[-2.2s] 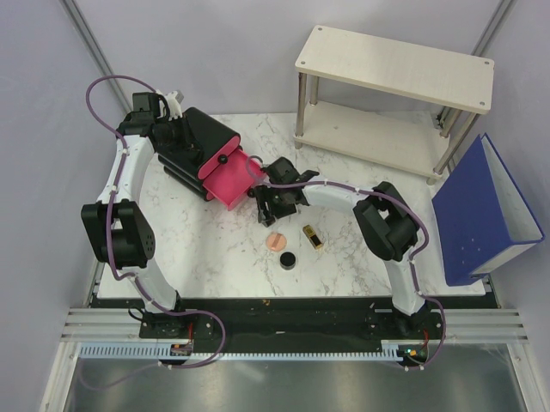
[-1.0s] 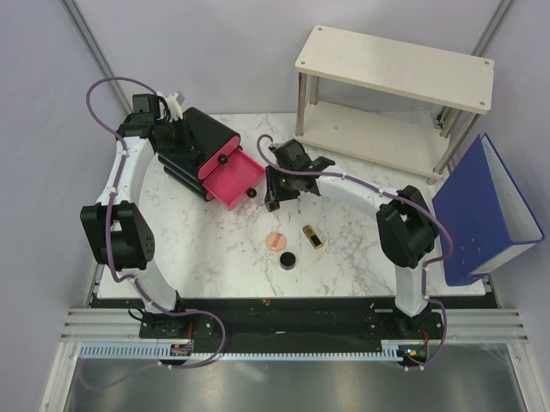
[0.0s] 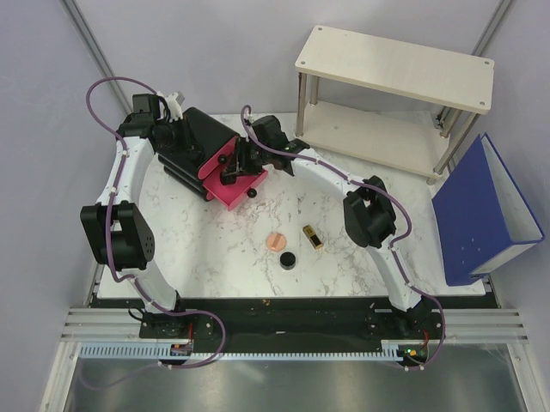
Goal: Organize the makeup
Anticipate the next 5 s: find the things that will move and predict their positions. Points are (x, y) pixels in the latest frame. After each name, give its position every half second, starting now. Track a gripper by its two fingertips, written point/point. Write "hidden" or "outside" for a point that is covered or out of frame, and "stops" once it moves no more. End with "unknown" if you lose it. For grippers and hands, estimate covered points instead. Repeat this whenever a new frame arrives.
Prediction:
small black cosmetic jar: (228, 178) (232, 183) (239, 190) stops
round peach powder puff: (276, 242) (276, 242) (276, 242) (276, 242) (276, 242) (276, 242) (275, 239) (259, 203) (240, 165) (237, 178) (236, 179)
robot's right gripper: (226, 174)/(232, 175) (228, 178)/(236, 179) (228, 177)/(240, 179) (232, 169)/(246, 170) (254, 183)/(271, 177) (273, 239)/(286, 230) (274, 239)/(274, 239) (253, 198)/(253, 198) (236, 171)/(246, 168) (248, 176)/(263, 172) (272, 238)/(291, 225)

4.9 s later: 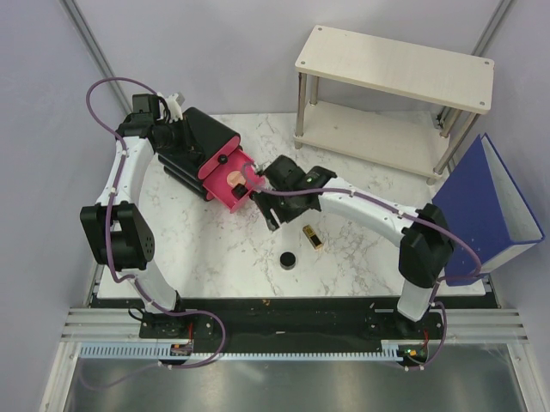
small black cosmetic jar: (288, 260) (288, 260) (281, 247) (264, 211) (257, 176) (256, 169) (255, 174) (257, 177) (257, 178) hidden hidden
robot's right gripper: (270, 227)/(289, 215) (281, 267)/(298, 252) (283, 264)/(293, 256) (254, 221)/(264, 212) (255, 176)/(267, 170) (248, 174)/(260, 170) (246, 175)/(260, 171) (244, 174)/(260, 170) (227, 189)/(242, 181) (234, 199)/(249, 189) (236, 196)/(250, 186)

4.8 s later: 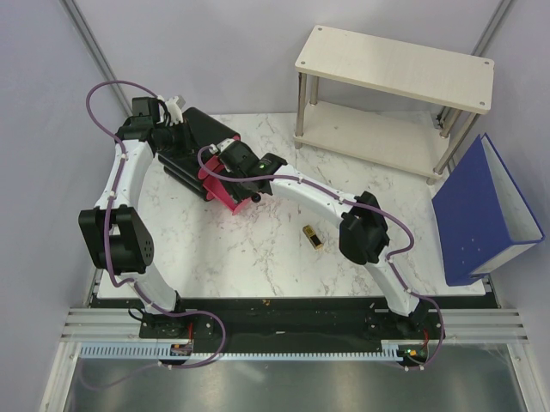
small black cosmetic jar: (242, 191) (241, 191) (241, 190) (240, 188) (241, 189) (241, 188) (241, 188) (241, 189) (240, 185) (262, 206) (287, 237)
robot's right gripper: (236, 197)/(251, 186) (235, 194)/(248, 185) (238, 194)/(248, 188) (239, 190)/(247, 186) (239, 193)/(250, 187) (237, 191)/(249, 185) (235, 188)/(251, 180) (236, 187)/(248, 182) (234, 183)/(245, 178) (252, 178)/(265, 175) (282, 239)/(294, 235)

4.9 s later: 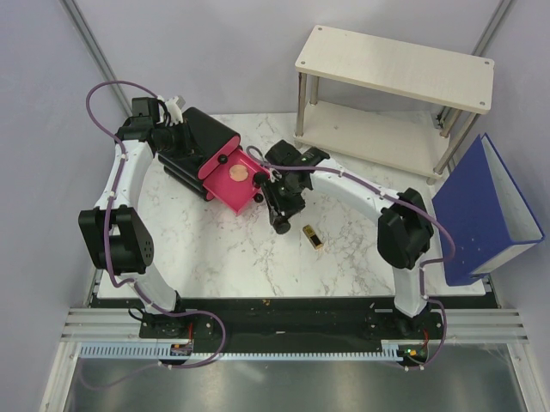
small black cosmetic jar: (282, 227) (299, 260) (300, 265) (297, 261) (295, 259) (290, 255) (290, 255) (290, 255) (290, 255) (262, 221) (241, 199)
robot's right gripper: (273, 222)/(285, 218) (292, 263)/(304, 257) (290, 266)/(307, 256) (288, 255)/(305, 244) (294, 265)/(311, 254) (283, 260)/(297, 250) (281, 254)/(293, 245) (282, 257)/(296, 247) (286, 257)/(296, 250) (256, 221)/(267, 214) (231, 201)/(242, 195)

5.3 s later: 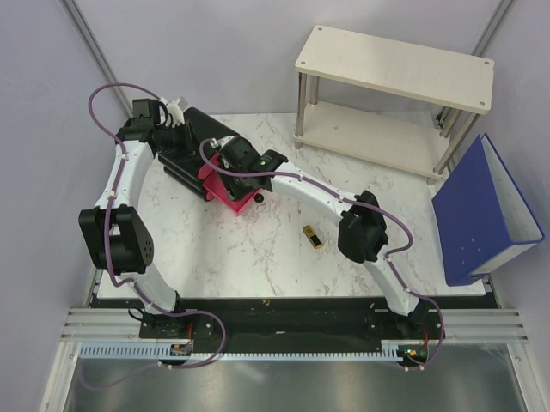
small black cosmetic jar: hidden hidden hidden hidden (260, 179) (260, 179) (251, 172) hidden hidden hidden hidden
pink drawer with black knob: (238, 182) (238, 182) (238, 182) (238, 182) (238, 182) (238, 182) (231, 176) (218, 167) (214, 164) stops
robot's left gripper: (207, 157)/(208, 156) (215, 182)/(216, 182) (204, 191)/(205, 190) (201, 172)/(204, 171) (196, 150)/(196, 150) (194, 143)/(194, 143) (192, 143)/(192, 143) (192, 143)/(192, 143) (195, 144)/(195, 144) stops
robot's right gripper: (231, 195)/(242, 189) (233, 199)/(244, 194) (232, 198)/(244, 192) (225, 186)/(243, 179) (259, 164)/(266, 164) (272, 184)/(272, 184) (264, 199)/(264, 199) (236, 171)/(236, 171) (227, 164)/(227, 164) (235, 165)/(243, 173) (233, 179)/(239, 188)

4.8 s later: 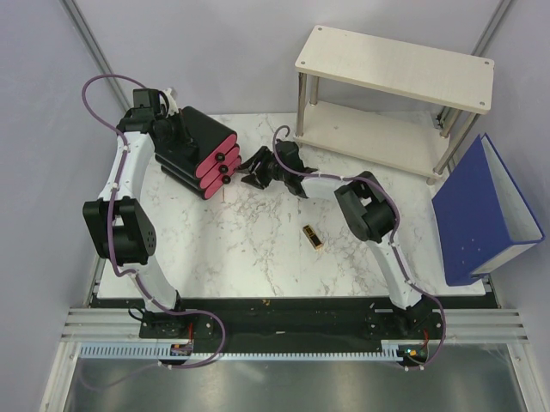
black and gold lipstick: (313, 237) (313, 237) (313, 237) (313, 237) (313, 237) (313, 237) (313, 237) (313, 237) (312, 238) (310, 243) (280, 202)
pink drawer with black knob: (214, 173) (214, 173) (216, 174) (223, 178) (229, 183) stops
robot's left gripper: (197, 144)/(197, 144) (197, 145)/(197, 145) (197, 146)/(197, 146) (197, 146)/(197, 146) (195, 150)/(195, 150) (184, 141)/(185, 141) (201, 138)/(201, 138) (208, 141)/(208, 141) (202, 142)/(202, 142) (193, 138)/(193, 138) (194, 138)/(194, 138)
robot's right gripper: (235, 171)/(242, 179) (225, 177)/(231, 186) (224, 180)/(227, 185) (236, 187)/(240, 192) (244, 191)/(251, 198) (250, 169)/(260, 176) (281, 175)/(297, 176) (300, 199)/(321, 197) (302, 220)/(322, 216) (303, 235)/(310, 233) (285, 207)/(290, 206)

